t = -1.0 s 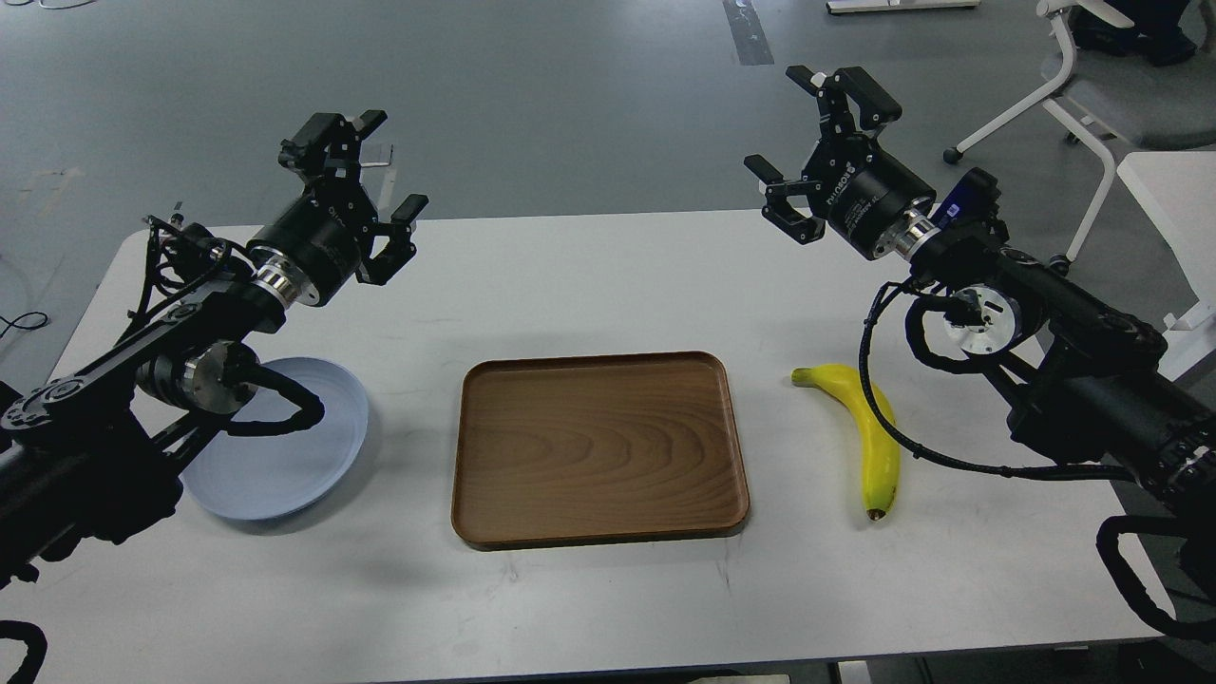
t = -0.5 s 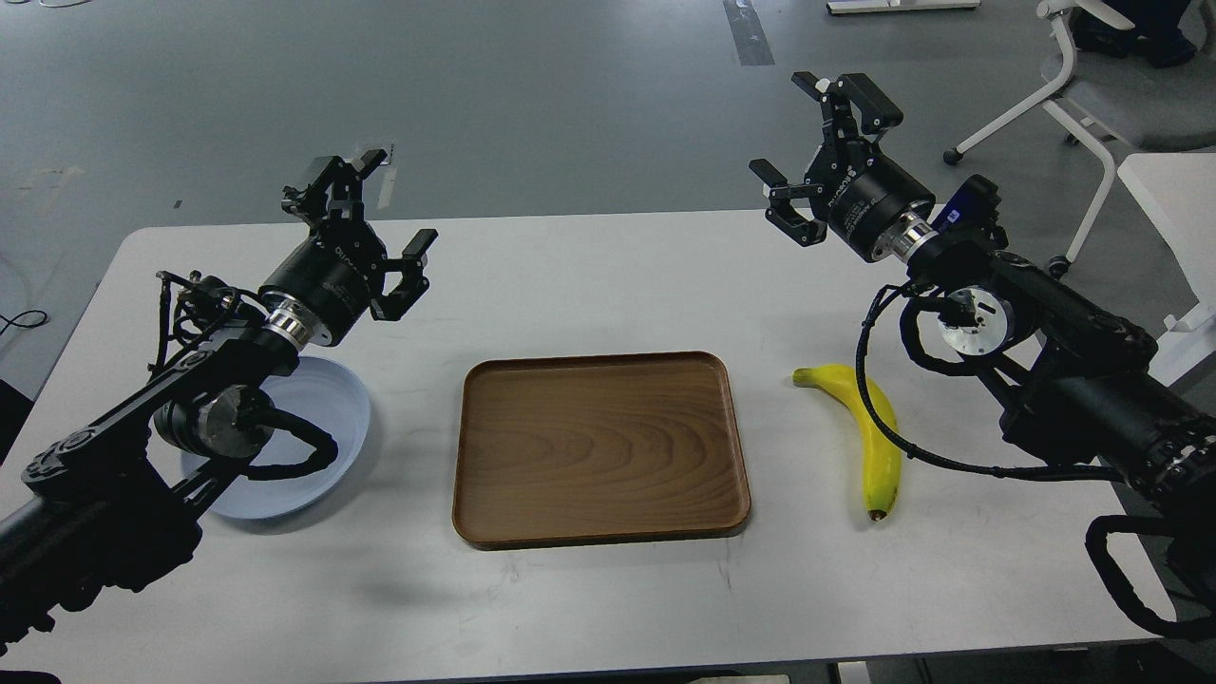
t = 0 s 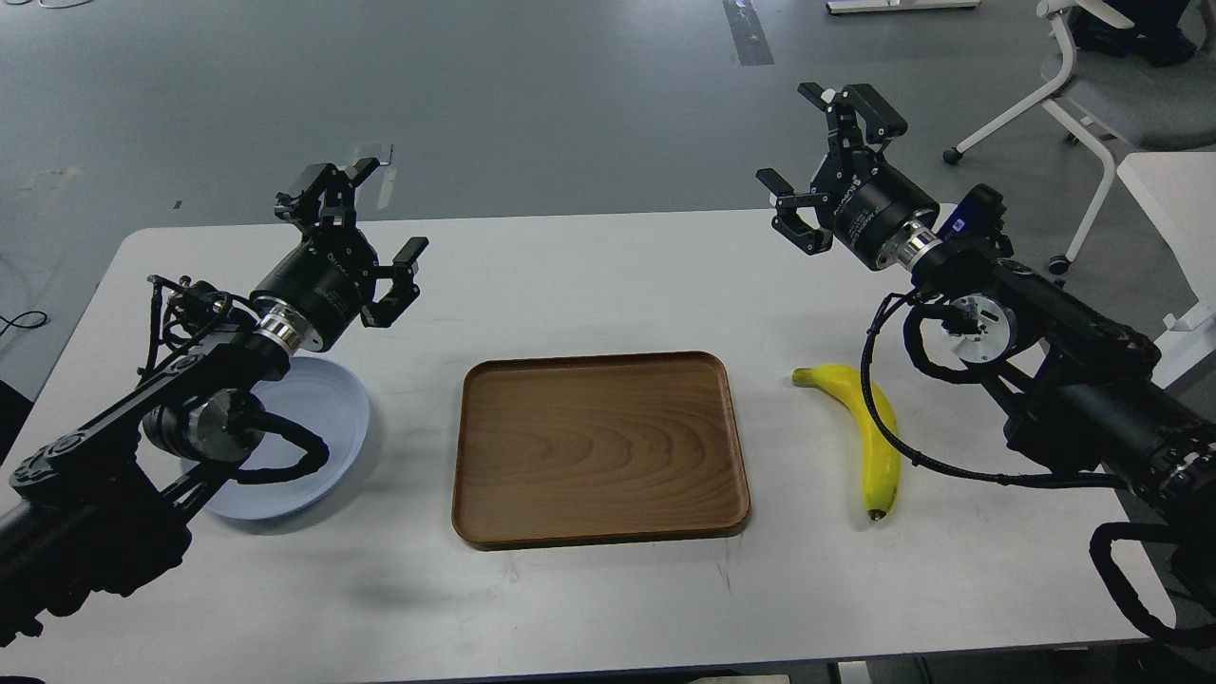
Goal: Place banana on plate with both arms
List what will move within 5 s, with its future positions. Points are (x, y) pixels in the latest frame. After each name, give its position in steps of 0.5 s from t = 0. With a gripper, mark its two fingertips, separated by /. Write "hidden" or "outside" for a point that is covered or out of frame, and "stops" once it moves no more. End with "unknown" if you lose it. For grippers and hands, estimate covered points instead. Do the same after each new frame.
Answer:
light blue plate: (277, 437) (277, 437) (277, 437) (277, 437) (277, 437) (277, 437) (277, 437) (277, 437) (277, 448) (362, 375) (523, 400)
robot's left gripper: (365, 158)/(414, 229) (354, 158)/(403, 229) (352, 157)/(401, 228) (341, 132)/(384, 206) (301, 280)/(243, 286) (233, 400)/(167, 402) (215, 425)/(150, 434) (191, 447)/(191, 447) (203, 433)/(203, 433) (271, 308)/(271, 308) (482, 329)/(482, 329)
robot's right gripper: (809, 85)/(766, 164) (808, 86)/(765, 165) (809, 86)/(767, 165) (809, 89)/(768, 167) (815, 95)/(773, 172) (817, 97)/(775, 174) (819, 102)/(777, 178) (812, 115)/(772, 190) (815, 116)/(776, 191) (834, 107)/(793, 182) (841, 93)/(799, 170)

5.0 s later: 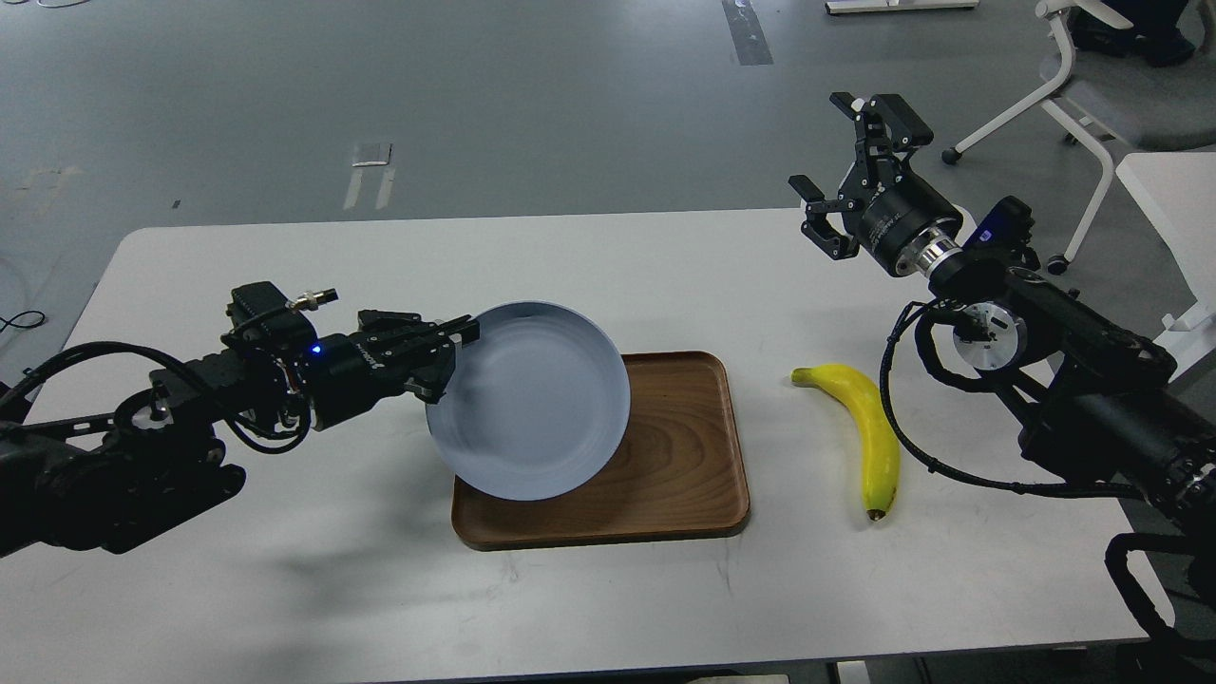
light blue plate: (528, 401) (602, 429) (604, 445) stops
yellow banana: (864, 429) (864, 429) (864, 429) (864, 429) (864, 429) (864, 429) (865, 430) (835, 404) (742, 370) (632, 400) (615, 407)
robot's left gripper: (489, 330)/(489, 330) (563, 362)/(563, 362) (577, 391)/(539, 358) (559, 203)/(507, 207) outside/(372, 89) (310, 34)/(340, 122) (305, 37)/(335, 125) (314, 68)/(342, 152) (315, 81)/(343, 163) (286, 72)/(316, 155) (286, 79)/(316, 162)
robot's right gripper: (841, 93)/(799, 170) (883, 69)/(838, 149) (885, 70)/(840, 149) (887, 80)/(849, 160) (822, 296)/(872, 292) (870, 407)/(927, 405) (841, 415)/(870, 414) (850, 382)/(850, 382) (698, 344)/(698, 344) (619, 378)/(620, 378) (584, 407)/(629, 371)

